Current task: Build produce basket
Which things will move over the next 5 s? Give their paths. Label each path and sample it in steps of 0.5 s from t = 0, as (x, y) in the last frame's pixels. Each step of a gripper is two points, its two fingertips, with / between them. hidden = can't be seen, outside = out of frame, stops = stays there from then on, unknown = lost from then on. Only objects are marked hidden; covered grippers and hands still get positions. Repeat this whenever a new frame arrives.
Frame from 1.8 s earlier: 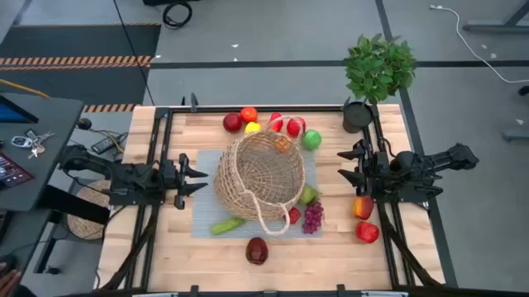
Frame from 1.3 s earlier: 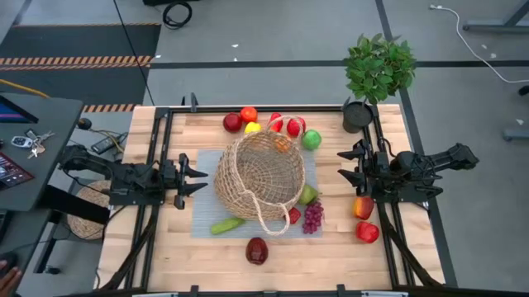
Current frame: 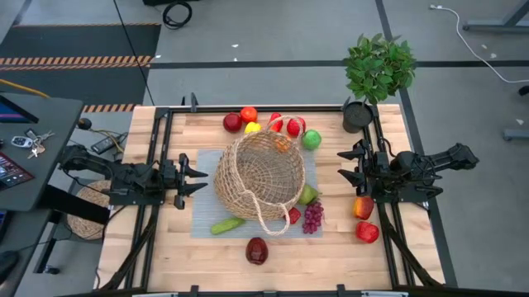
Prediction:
robot's left gripper: (209, 176)/(209, 184) (209, 176)/(208, 184) (208, 173)/(208, 180) (193, 168)/(191, 177) (213, 188)/(211, 195) (222, 199)/(221, 209) (219, 205)/(218, 218) (221, 218)/(221, 232) (218, 219)/(222, 231) (216, 220)/(220, 232) (221, 224)/(224, 233)

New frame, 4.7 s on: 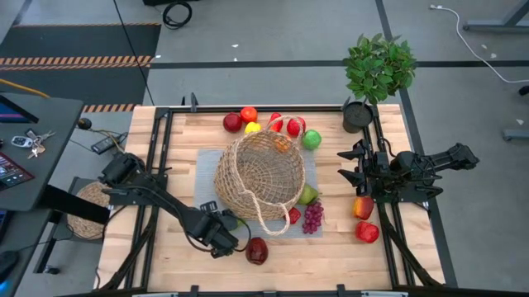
green cucumber: (228, 224) hidden hidden hidden (237, 228) (249, 202) (263, 177) (272, 163) (278, 159) (284, 156) (288, 161)
robot's left gripper: (220, 223)/(223, 234) (221, 224)/(224, 233) (221, 221)/(224, 233) (213, 234)/(214, 241) (220, 232)/(220, 240) (246, 198)/(244, 208) (260, 164)/(260, 175) (267, 150)/(266, 160) (272, 145)/(270, 152) (278, 143)/(276, 150) (287, 147)/(283, 152)

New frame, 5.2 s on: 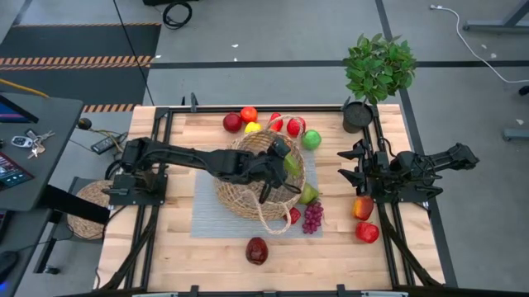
green cucumber: (289, 163) (279, 173) (268, 183) (266, 183) (264, 182) stops
robot's left gripper: (283, 149)/(278, 154) (270, 163)/(264, 169) (264, 170)/(258, 177) (258, 172)/(252, 179) (260, 162)/(252, 175) (271, 145)/(268, 156) (248, 107)/(251, 116) (222, 107)/(225, 113) (219, 116)/(226, 128) (226, 115)/(234, 128) (229, 117)/(237, 130)

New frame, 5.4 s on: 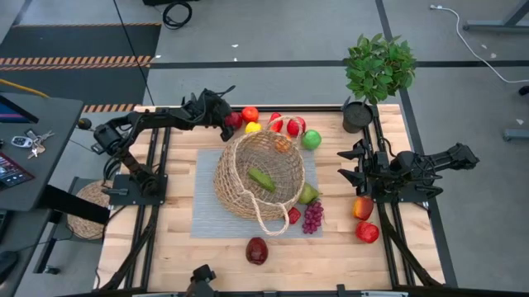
dark red pomegranate: (233, 121) (234, 123) (233, 123) (235, 122) (236, 123) (234, 127) (231, 126) (229, 121) (229, 129) (222, 129) (210, 141)
robot's left gripper: (230, 117)/(237, 130) (223, 120)/(230, 135) (225, 106)/(234, 120) (228, 118)/(237, 131) (230, 120)/(236, 130) (228, 120)/(233, 131) (223, 114)/(228, 124) (221, 114)/(229, 125) (224, 117)/(234, 130) (217, 124)/(227, 138) (204, 134)/(213, 147)

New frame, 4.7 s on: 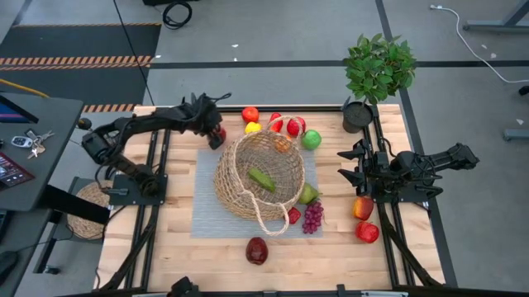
dark red pomegranate: (217, 135) (206, 145) (204, 147) (202, 147) (205, 135) (221, 117) (234, 124) (246, 132) (257, 138) (268, 144) (269, 144)
robot's left gripper: (211, 128)/(220, 142) (201, 139)/(210, 152) (198, 140)/(206, 154) (198, 139)/(205, 152) (201, 127)/(209, 140) (218, 102)/(225, 118) (230, 111)/(234, 131) (248, 123)/(250, 144) (267, 140)/(256, 159) (273, 145)/(258, 150) (273, 150)/(258, 146)

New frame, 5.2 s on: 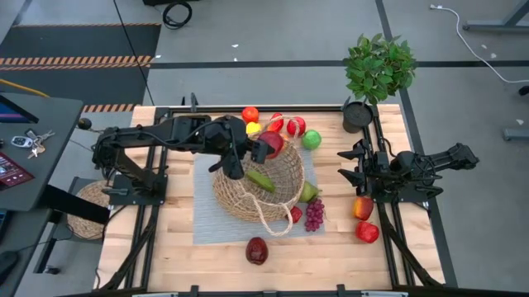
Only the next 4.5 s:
dark red pomegranate: (269, 144) (268, 145) (266, 145) (267, 146) (269, 147) (269, 147) (268, 146) (267, 146) (266, 154) (267, 162)
robot's left gripper: (273, 149)/(258, 145) (270, 132)/(259, 149) (263, 131)/(267, 152) (258, 137)/(272, 147) (257, 142)/(273, 141) (257, 142)/(273, 141) (258, 137)/(272, 146) (260, 133)/(269, 150) (262, 142)/(270, 160) (262, 148)/(268, 167)

